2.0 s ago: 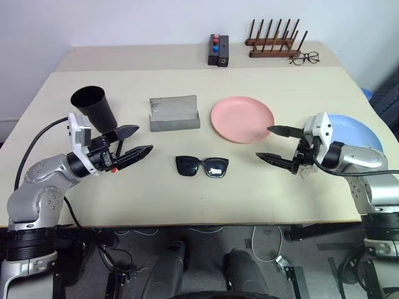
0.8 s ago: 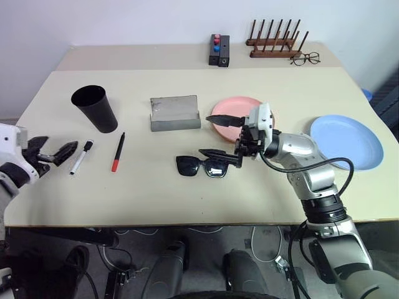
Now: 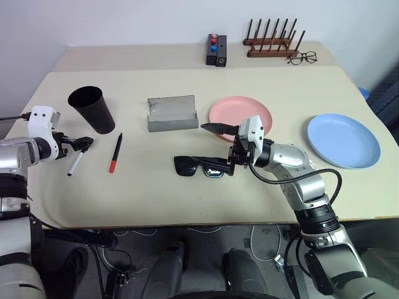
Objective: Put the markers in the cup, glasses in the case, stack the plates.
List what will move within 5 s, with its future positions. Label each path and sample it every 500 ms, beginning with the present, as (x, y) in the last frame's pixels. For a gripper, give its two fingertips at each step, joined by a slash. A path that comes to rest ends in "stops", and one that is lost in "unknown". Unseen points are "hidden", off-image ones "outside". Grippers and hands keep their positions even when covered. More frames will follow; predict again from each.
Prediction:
white marker with black cap: (81, 158) (80, 159) (74, 145) (61, 65) (52, 47) (66, 69) (71, 79) (74, 84) hidden hidden hidden
left gripper: (85, 145)/(94, 140) (87, 149)/(94, 147) (84, 131)/(87, 130) (58, 44)/(64, 45) (44, 26)/(50, 27) (59, 51)/(64, 51) (65, 63)/(71, 63) (64, 67)/(75, 68) (58, 69)/(89, 73) (98, 81)/(123, 92) (106, 103)/(131, 109)
right gripper: (200, 126)/(191, 157) (202, 125)/(193, 156) (204, 122)/(195, 153) (208, 113)/(200, 142) (211, 113)/(202, 143) (214, 117)/(204, 146) (216, 120)/(206, 149) (216, 121)/(206, 151) (217, 121)/(206, 151) (224, 118)/(213, 147) (223, 118)/(213, 146)

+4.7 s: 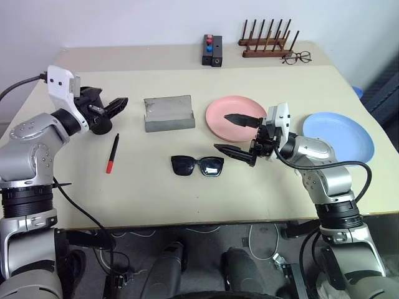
black marker with red cap: (116, 153) (116, 153) (116, 153) (116, 153) (116, 153) (116, 153) (117, 153) (106, 165) (89, 174) stops
left gripper: (102, 90)/(128, 98) (108, 112)/(133, 117) (112, 130)/(136, 132) (110, 134)/(133, 135) (105, 144)/(128, 145) (106, 155)/(127, 157) (111, 160)/(124, 161) (100, 176)/(103, 175) (80, 186)/(84, 186) (72, 180)/(83, 180) (77, 167)/(98, 170)
right gripper: (224, 116)/(214, 145) (222, 118)/(212, 147) (221, 120)/(210, 148) (220, 122)/(210, 150) (219, 123)/(209, 151) (218, 124)/(208, 153) (218, 125)/(208, 153) (218, 125)/(208, 153) (215, 131)/(208, 163) (211, 137)/(206, 172) (208, 137)/(203, 169)

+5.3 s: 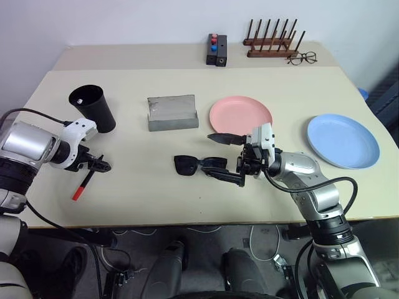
black marker with red cap: (89, 176) (104, 160) (105, 69) (65, 47) (69, 72) (79, 88) (88, 103) (92, 110) (92, 110) hidden hidden
gray glasses case: (172, 114) (172, 114) (172, 114) (172, 114) (172, 114) (172, 114) (172, 114) (170, 115) (169, 121) (160, 130) (155, 136)
left gripper: (91, 161)/(111, 168) (107, 149)/(114, 151) (103, 58)/(107, 60) (58, 35)/(63, 36) (75, 62)/(80, 65) (114, 81)/(122, 91) (154, 101)/(165, 116) (175, 115)/(183, 128) (172, 128)/(176, 132) (161, 138)/(164, 142) (154, 144)/(156, 153)
right gripper: (207, 136)/(201, 168) (208, 135)/(202, 166) (207, 132)/(199, 162) (208, 133)/(200, 163) (214, 130)/(205, 160) (228, 124)/(217, 152) (243, 118)/(230, 144) (253, 118)/(237, 142) (251, 117)/(235, 142) (248, 115)/(232, 141) (247, 120)/(233, 147)

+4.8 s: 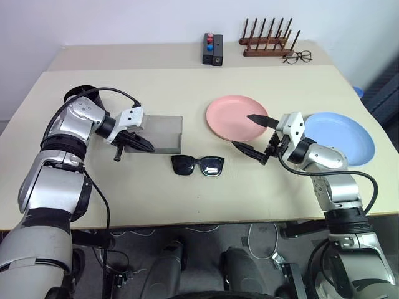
black sunglasses: (199, 166) (199, 166) (199, 166) (199, 166) (201, 162) (204, 156) (181, 141) (156, 136) (157, 134) (158, 131) (158, 129)
left gripper: (152, 147)/(155, 151) (158, 139)/(157, 157) (188, 138)/(184, 161) (206, 151)/(201, 171) (207, 155)/(204, 169) (208, 151)/(208, 157) (186, 134)/(187, 140) (160, 131)/(161, 136) (161, 129)/(163, 134) (162, 126)/(163, 131) (162, 125)/(164, 130)
right gripper: (246, 116)/(231, 141) (247, 126)/(236, 154) (246, 130)/(237, 159) (247, 131)/(236, 160) (249, 131)/(236, 159) (249, 129)/(236, 156) (247, 127)/(235, 155) stops

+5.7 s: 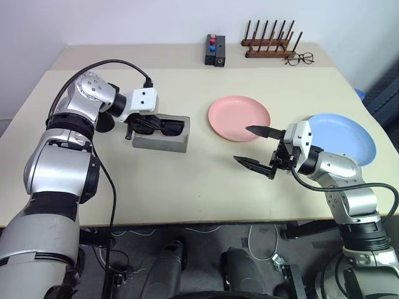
gray glasses case: (161, 133) (159, 136) (158, 141) (158, 149) (158, 150) (158, 150) (158, 150) (158, 152) (158, 157) stops
black sunglasses: (158, 126) (158, 136) (159, 144) (159, 152) (159, 154) (159, 154) (159, 154) (159, 154) (159, 154) hidden hidden
left gripper: (162, 123)/(164, 128) (163, 133)/(164, 138) (164, 140)/(165, 148) (167, 140)/(165, 158) (169, 137)/(166, 159) (169, 104)/(171, 110) (163, 108)/(164, 110) (163, 127)/(164, 129) (164, 143)/(165, 145) (165, 151)/(166, 154) (181, 83)/(185, 107)
right gripper: (245, 128)/(233, 156) (245, 129)/(233, 158) (245, 130)/(233, 158) (246, 130)/(233, 158) (244, 127)/(231, 156) (244, 126)/(231, 154) (242, 130)/(232, 160) (243, 130)/(232, 160) (242, 129)/(231, 158) (242, 127)/(231, 156) (278, 105)/(259, 126)

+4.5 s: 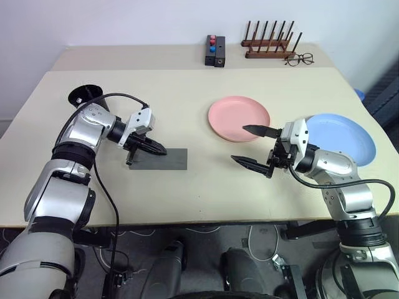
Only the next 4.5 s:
blue plate: (341, 140) (341, 140) (341, 140) (328, 130) (266, 83) (244, 116) stops
crumpled white tissue: hidden (305, 166) (305, 166) (305, 166) (305, 166) hidden (309, 168) (286, 155) (263, 141) (241, 132)
left gripper: (165, 151)/(166, 154) (181, 83)/(185, 107) (192, 108)/(193, 131) (188, 111)/(191, 135) (168, 107)/(180, 126) (158, 111)/(173, 131) (172, 115)/(182, 141) (171, 115)/(182, 139) (169, 114)/(182, 137) (162, 116)/(175, 138)
right gripper: (242, 127)/(231, 156) (278, 105)/(259, 126) (313, 131)/(293, 148) (301, 140)/(298, 144) (252, 101)/(249, 105) (233, 116)/(223, 132) (298, 130)/(281, 147) (279, 128)/(265, 142) (261, 125)/(250, 136) (249, 118)/(236, 131)

